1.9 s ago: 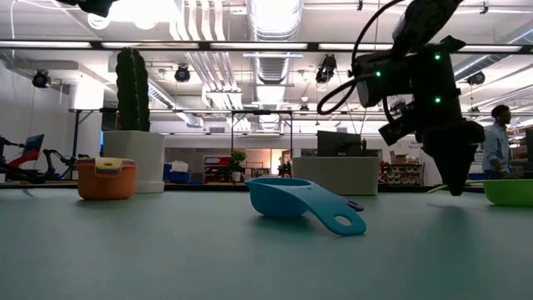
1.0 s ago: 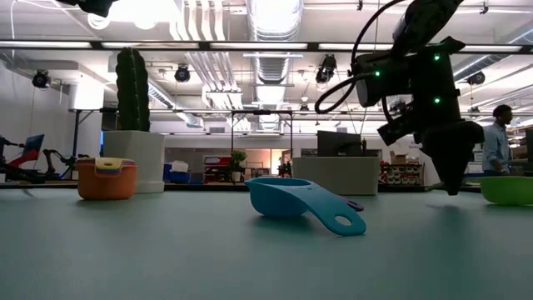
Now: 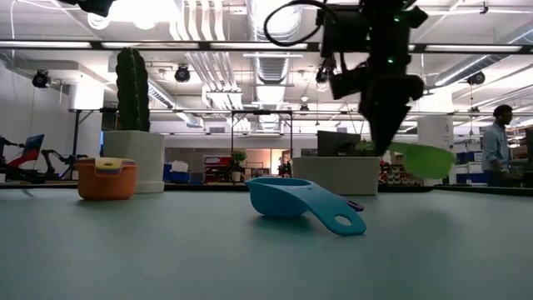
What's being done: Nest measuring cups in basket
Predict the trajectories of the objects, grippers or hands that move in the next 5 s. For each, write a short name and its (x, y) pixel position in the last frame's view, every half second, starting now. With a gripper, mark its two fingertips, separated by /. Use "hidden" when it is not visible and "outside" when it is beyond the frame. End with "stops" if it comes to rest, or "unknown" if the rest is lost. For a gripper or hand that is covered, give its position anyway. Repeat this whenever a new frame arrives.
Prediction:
green measuring cup: (415, 159) (354, 154) (308, 153) (268, 157) (243, 166) (226, 180) (208, 188) stops
robot's left gripper: outside outside outside outside outside outside outside (152, 11)/(152, 11) (164, 97)/(164, 97) (188, 134)/(188, 140) (201, 160)/(206, 166)
robot's right gripper: (380, 155)/(377, 155) (319, 148)/(316, 147) (279, 144)/(276, 143) (239, 149)/(235, 147) (214, 154)/(208, 150) (199, 171)/(191, 165) (193, 182)/(183, 171) (241, 125)/(229, 124) (284, 66)/(270, 70) (325, 66)/(307, 70) (347, 73)/(328, 77)

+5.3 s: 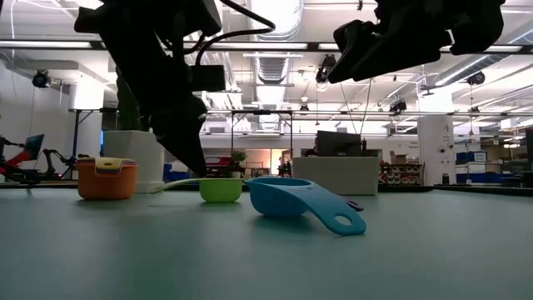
green measuring cup: (208, 189) (209, 189) (212, 187) (215, 186) (220, 176) (215, 158) (159, 129) (125, 104) (110, 91) (108, 110) (105, 126)
robot's left gripper: (197, 166)/(203, 172) (192, 178)/(199, 187) (192, 185)/(198, 191) (196, 181)/(203, 190) (200, 188)/(201, 189) (207, 156)/(207, 156) (129, 96)/(129, 96) (108, 104)/(108, 104) (96, 90)/(96, 90) (90, 109)/(90, 109) (92, 123)/(92, 123)

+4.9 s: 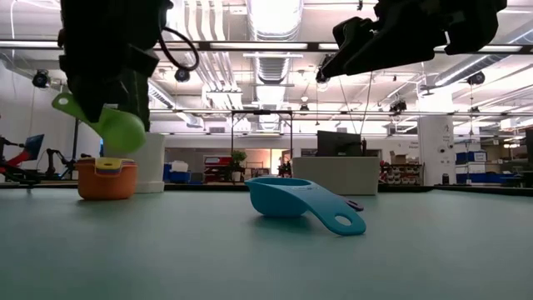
green measuring cup: (107, 125) (100, 130) (99, 132) (97, 134) (95, 137) (93, 153) (92, 166) stops
robot's left gripper: (93, 122)/(93, 122) (86, 127)/(86, 127) (85, 128)/(85, 128) (84, 128)/(84, 129) (80, 126)/(81, 132) (89, 117)/(91, 129) (103, 92)/(94, 97) (47, 115)/(47, 115) (40, 140)/(40, 140) (54, 148)/(54, 148) (57, 160)/(57, 160)
robot's right gripper: (340, 70)/(322, 73) (340, 70)/(322, 73) (340, 70)/(322, 73) (341, 71)/(323, 74) (341, 71)/(323, 74) (341, 71)/(323, 74) (344, 75)/(326, 78) (343, 73)/(325, 78) (323, 52)/(311, 57) (317, 47)/(311, 49) (316, 49)/(314, 50)

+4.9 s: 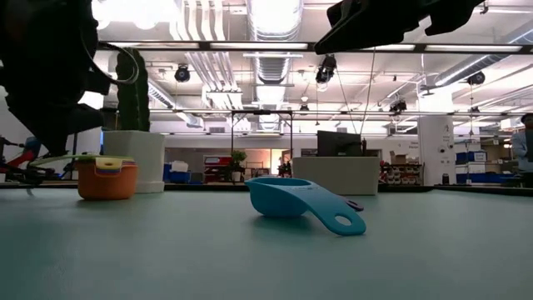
green measuring cup: (92, 166) (98, 166) (103, 166) stops
robot's left gripper: (57, 156)/(57, 156) (62, 163)/(62, 163) (77, 146)/(77, 146) (52, 138)/(52, 138) (61, 155)/(61, 155) (70, 167)/(70, 167) (69, 160)/(69, 160) (71, 163)/(71, 163) (75, 158)/(75, 158) (79, 161)/(79, 161) (81, 161)/(81, 161)
robot's right gripper: (316, 49)/(313, 49) (316, 49)/(314, 50) (320, 54)/(317, 55) (322, 60)/(320, 61) (312, 69)/(310, 69) (313, 70)/(311, 71) (313, 71)/(311, 71) (314, 71)/(312, 72) (291, 84)/(291, 84) (211, 126)/(211, 126) (173, 147)/(173, 147)

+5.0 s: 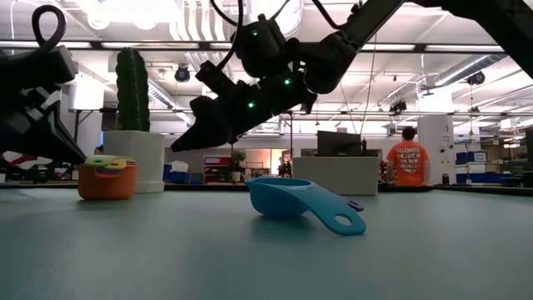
robot's left gripper: (81, 161)/(81, 161) (88, 159)/(88, 159) (80, 165)/(80, 165) (86, 169)/(86, 169) (87, 171)/(87, 171) (90, 168)/(90, 168) (90, 168)/(90, 168) (90, 168)/(90, 168) (94, 111)/(94, 111) outside outside
robot's right gripper: (173, 147)/(173, 147) (169, 146)/(169, 146) (163, 150)/(163, 150) (147, 157)/(147, 157) (135, 161)/(135, 161) (129, 155)/(129, 155) (125, 163)/(125, 163) (123, 160)/(123, 160) (145, 106)/(145, 106) outside outside

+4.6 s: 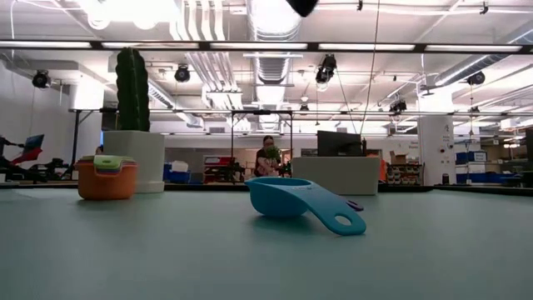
blue measuring cup: (303, 203) (303, 203) (303, 203) (303, 203) (303, 203) (303, 203) (305, 202) (271, 174) (220, 166) (207, 186) (211, 194)
robot's right gripper: outside outside (327, 70)/(333, 78) (297, 151)/(334, 165) (287, 168)/(332, 182) (278, 182)/(327, 193) (288, 209)/(327, 213) (271, 185)/(300, 192) (212, 144)/(239, 155) (186, 143)/(204, 150) (197, 123)/(206, 131)

